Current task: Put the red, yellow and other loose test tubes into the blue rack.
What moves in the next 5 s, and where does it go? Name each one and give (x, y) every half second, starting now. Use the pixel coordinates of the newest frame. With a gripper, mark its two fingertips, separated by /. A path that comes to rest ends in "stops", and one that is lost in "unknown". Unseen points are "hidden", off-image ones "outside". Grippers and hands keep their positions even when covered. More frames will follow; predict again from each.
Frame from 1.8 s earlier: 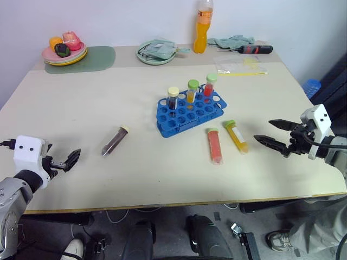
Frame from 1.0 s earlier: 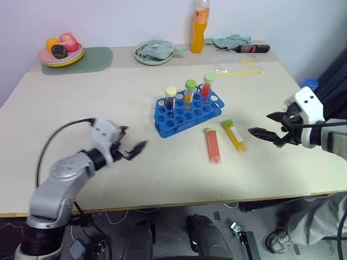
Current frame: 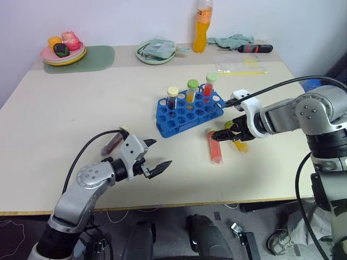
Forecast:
red test tube with light green cap: (215, 146) (215, 146) (207, 135) (212, 98) (222, 83) (221, 88) (218, 92) (218, 99) stops
left gripper: (172, 160)/(157, 141) (172, 160)/(157, 140) (171, 160)/(156, 140) (171, 149)/(154, 130) (171, 143)/(154, 125) (172, 144)/(154, 125) (172, 143)/(155, 125) (172, 143)/(155, 125) (177, 143)/(160, 124) (179, 151)/(163, 131) (178, 152)/(162, 132)
right gripper: (212, 136)/(229, 129) (207, 140)/(220, 134) (197, 129)/(208, 124) (206, 91)/(217, 88) (218, 73)/(230, 73) (218, 80)/(229, 79) (215, 83)/(227, 83) (220, 83)/(241, 79) (223, 120)/(241, 112) (223, 134)/(239, 125) (228, 131)/(237, 124)

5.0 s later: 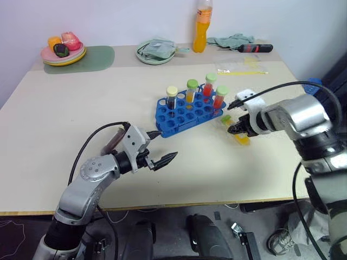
yellow test tube with green cap: (235, 130) (199, 83) (198, 89) (197, 95) (197, 103) (197, 107) (197, 107) (199, 107) (202, 107) stops
dark brown test tube with cream cap: (115, 141) (115, 141) (113, 142) (112, 142) (112, 142) (112, 142) (112, 142) (134, 130) (170, 109) (192, 99) (192, 105)
left gripper: (178, 152)/(162, 132) (175, 147)/(160, 127) (175, 148)/(160, 127) (175, 148)/(160, 128) (175, 150)/(160, 130) (145, 138)/(135, 130) (122, 140)/(115, 136) (141, 135)/(133, 128) (175, 113)/(167, 108) (197, 104)/(188, 99) (196, 109)/(188, 103)
right gripper: (228, 131)/(237, 124) (193, 77)/(207, 76) (193, 84)/(206, 83) (192, 90)/(204, 90) (186, 95)/(204, 91) (186, 99)/(207, 83) (181, 133)/(194, 106) (179, 152)/(188, 125) (183, 147)/(195, 125) (186, 144)/(200, 126) (188, 144)/(202, 126)

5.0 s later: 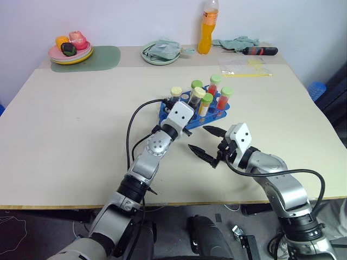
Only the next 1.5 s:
dark brown test tube with cream cap: (192, 105) (189, 108) (186, 112) (185, 114)
left gripper: (196, 109)/(188, 103) (188, 117)/(175, 107) (179, 124)/(162, 111) (156, 136)/(137, 120)
right gripper: (188, 144)/(202, 126) (192, 145)/(206, 126) (197, 145)/(210, 125) (214, 142)/(228, 121)

